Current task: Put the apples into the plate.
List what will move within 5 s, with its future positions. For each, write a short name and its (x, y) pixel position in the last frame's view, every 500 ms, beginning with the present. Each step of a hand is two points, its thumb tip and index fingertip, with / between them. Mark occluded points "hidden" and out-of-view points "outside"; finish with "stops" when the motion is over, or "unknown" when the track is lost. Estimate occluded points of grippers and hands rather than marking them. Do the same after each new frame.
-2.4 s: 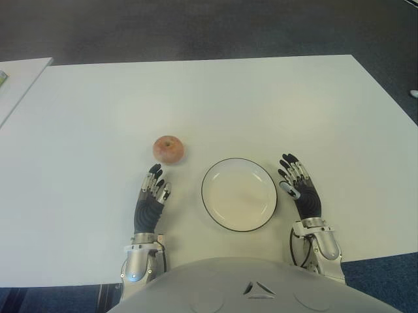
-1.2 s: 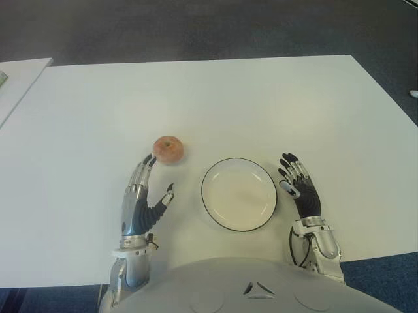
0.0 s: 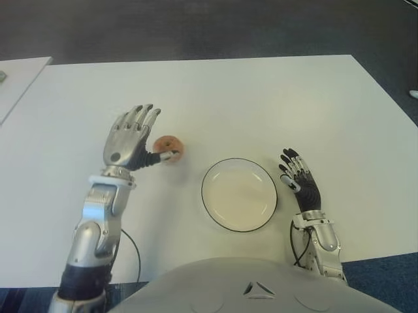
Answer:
red apple: (168, 149) (168, 149) (169, 149) (170, 151) (172, 151) (173, 152) (175, 154) (175, 155) (175, 156) (176, 155) (176, 152)
left robot hand: (178, 152)/(160, 110) (174, 145)/(162, 108) (178, 145)/(169, 112) (183, 144)/(172, 112) (185, 146)/(174, 114) (188, 150)/(177, 117) (190, 156)/(180, 124) (190, 162)/(181, 130) (189, 164)/(179, 134) (191, 162)/(177, 138) (192, 158)/(177, 136)

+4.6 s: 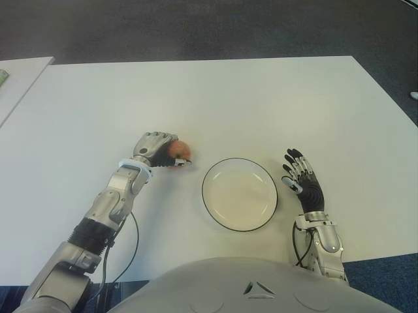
red apple: (176, 155) (176, 152) (176, 152) (176, 153) (180, 153) (184, 153) (191, 154) (199, 156) (232, 175) (236, 184) (233, 187)
left robot hand: (191, 162)/(178, 139) (192, 158)/(177, 136) (192, 158)/(177, 137) (192, 159)/(177, 137) (196, 160)/(182, 136) (199, 161)/(187, 136) (206, 163)/(194, 136) (214, 166)/(203, 138) (245, 194)/(239, 156) (248, 202)/(243, 164) (246, 204)/(240, 168)
right robot hand: (283, 177)/(288, 149) (286, 177)/(290, 149) (290, 176)/(293, 150) (293, 175)/(297, 150) (293, 174)/(297, 150) (294, 174)/(297, 150) (295, 173)/(297, 150) (295, 173)/(297, 149) (293, 173)/(298, 149) (291, 174)/(297, 149) (289, 175)/(294, 150)

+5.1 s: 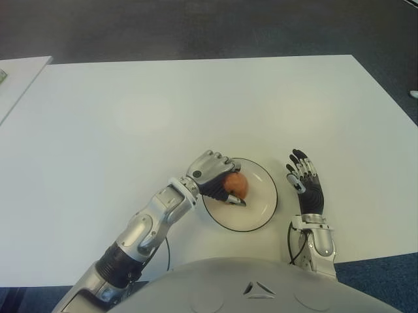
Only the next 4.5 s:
red apple: (233, 187) (230, 186) (231, 186) (227, 192) (227, 201) (228, 207) (227, 204) (224, 200) stops
left robot hand: (246, 205)/(239, 170) (243, 202)/(236, 168) (243, 202)/(237, 169) (250, 198)/(244, 149) (249, 198)/(248, 155) (232, 158)/(219, 126) (174, 158)/(171, 151) (168, 155)/(168, 148) (172, 167)/(172, 156) (176, 177)/(175, 162)

